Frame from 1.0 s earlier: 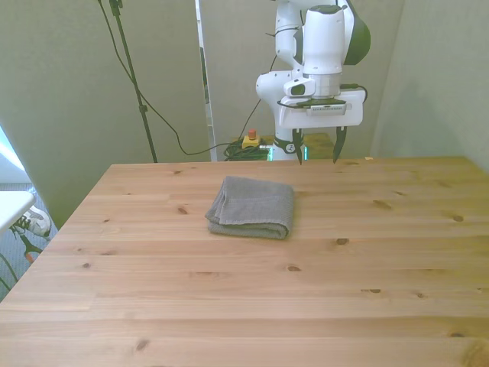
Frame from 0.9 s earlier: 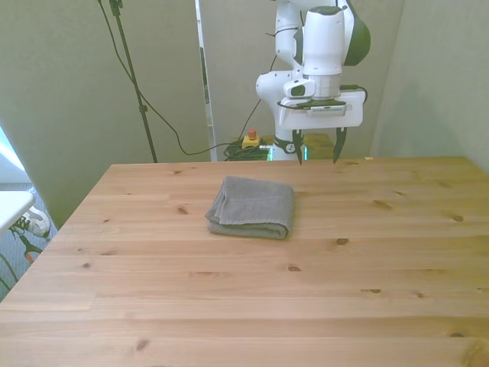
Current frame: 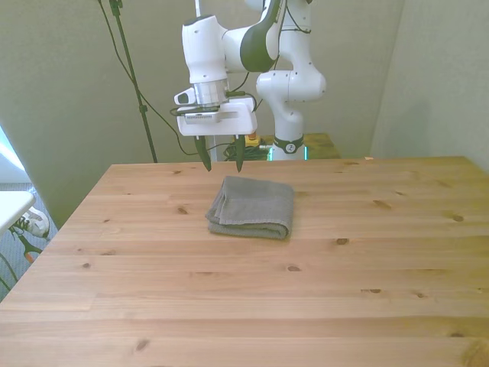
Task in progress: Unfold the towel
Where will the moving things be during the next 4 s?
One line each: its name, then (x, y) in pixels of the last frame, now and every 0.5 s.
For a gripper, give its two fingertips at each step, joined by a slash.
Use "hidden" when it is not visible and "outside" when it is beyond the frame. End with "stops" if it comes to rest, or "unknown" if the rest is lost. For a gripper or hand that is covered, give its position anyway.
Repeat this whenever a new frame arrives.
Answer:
gray towel: (252, 208) (252, 208) (252, 208) (252, 209) (252, 209) (253, 208) (264, 209) (290, 210) (294, 214)
gripper: (211, 167)/(238, 168) (218, 176)/(245, 177) (217, 180)/(244, 180) (222, 183)/(242, 183) (227, 183)/(237, 184) (232, 177)/(232, 177) (281, 169)/(281, 169) (345, 165)/(345, 165) (351, 184)/(351, 184)

